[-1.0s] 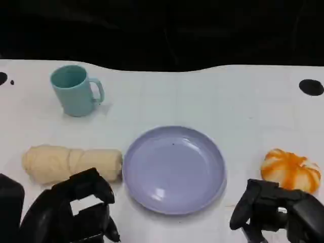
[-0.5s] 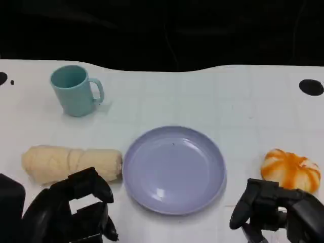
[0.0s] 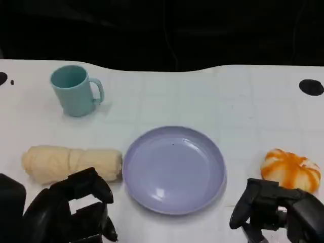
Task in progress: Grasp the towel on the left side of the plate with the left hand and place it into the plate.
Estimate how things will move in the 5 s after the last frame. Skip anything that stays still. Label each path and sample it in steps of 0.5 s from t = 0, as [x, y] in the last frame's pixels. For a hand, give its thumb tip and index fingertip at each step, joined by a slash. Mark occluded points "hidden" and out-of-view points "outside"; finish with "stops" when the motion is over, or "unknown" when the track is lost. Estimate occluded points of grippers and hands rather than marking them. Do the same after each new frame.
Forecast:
rolled beige towel: [71, 165] [71, 165] [71, 165] [71, 165] [70, 165] [69, 165] [67, 166] [96, 150] [124, 142] [148, 161] [172, 180]
left robot hand: [115, 239]/[111, 201] [114, 212]/[114, 176] [104, 189]/[108, 134] [91, 179]/[94, 123] [87, 178]/[90, 128] [84, 179]/[88, 136] [82, 180]/[87, 143] [112, 167]/[117, 125] [139, 160]/[145, 113] [156, 174]/[170, 126] [173, 188]/[194, 139]
right robot hand: [256, 242]/[232, 227] [253, 242]/[230, 226] [250, 242]/[228, 227] [250, 242]/[227, 228] [250, 242]/[228, 229] [250, 242]/[228, 230] [250, 242]/[228, 230] [249, 242]/[227, 230] [248, 242]/[227, 229] [247, 242]/[225, 229] [245, 242]/[224, 229]

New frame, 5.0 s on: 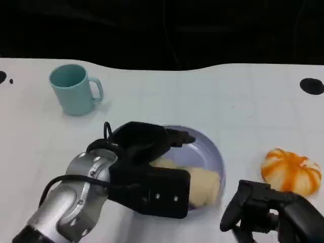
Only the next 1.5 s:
rolled beige towel: [172, 180] [174, 165] [175, 159] [175, 159]
left robot hand: [173, 188]/[194, 139] [165, 175]/[184, 120] [146, 179]/[163, 140] [122, 213]/[127, 179]

